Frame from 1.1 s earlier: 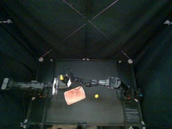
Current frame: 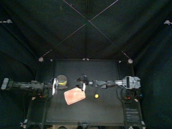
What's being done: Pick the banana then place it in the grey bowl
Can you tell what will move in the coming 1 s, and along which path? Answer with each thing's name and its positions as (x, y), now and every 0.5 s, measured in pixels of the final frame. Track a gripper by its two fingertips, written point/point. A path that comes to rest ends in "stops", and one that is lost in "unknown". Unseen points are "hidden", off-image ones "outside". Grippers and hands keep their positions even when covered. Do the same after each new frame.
right gripper: (74, 81)/(76, 85) (85, 83)/(85, 88) (94, 84)/(94, 89)

